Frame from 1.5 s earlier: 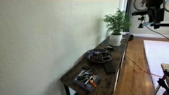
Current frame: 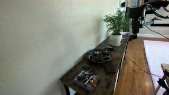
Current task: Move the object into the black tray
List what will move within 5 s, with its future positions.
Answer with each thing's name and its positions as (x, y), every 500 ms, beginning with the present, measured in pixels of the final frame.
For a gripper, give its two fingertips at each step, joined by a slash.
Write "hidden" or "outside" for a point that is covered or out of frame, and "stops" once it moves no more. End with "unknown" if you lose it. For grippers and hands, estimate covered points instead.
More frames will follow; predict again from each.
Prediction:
gripper: (133, 33)/(134, 38) (123, 38)/(122, 44) (122, 38)/(121, 44) (118, 41)/(117, 47) (110, 47)/(108, 53) (102, 50)/(98, 55) (98, 51)/(92, 56) (97, 51)/(92, 56) (96, 54)/(90, 59) (91, 57)/(85, 62) (88, 60)/(82, 65)

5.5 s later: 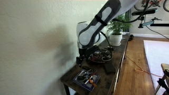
gripper: (87, 62)/(81, 67) (87, 62)/(81, 67) (87, 63)/(81, 68) (87, 63)/(82, 68) (88, 61)/(83, 67) (88, 61)/(83, 66) (89, 61)/(83, 66) (90, 62)/(85, 68) (90, 65)/(86, 69) (90, 67)/(87, 69) (90, 67)/(87, 69)

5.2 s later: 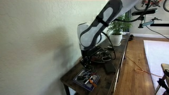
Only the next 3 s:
black key fob: (90, 67) (90, 61) (92, 57) (94, 54) (95, 54) (94, 55) (94, 55)
gripper: (89, 66)/(86, 68) (89, 60)/(87, 62) (92, 55)/(89, 56) (95, 52)/(92, 54) (97, 52)/(94, 54) (96, 54)/(93, 56) (95, 53)/(91, 55)

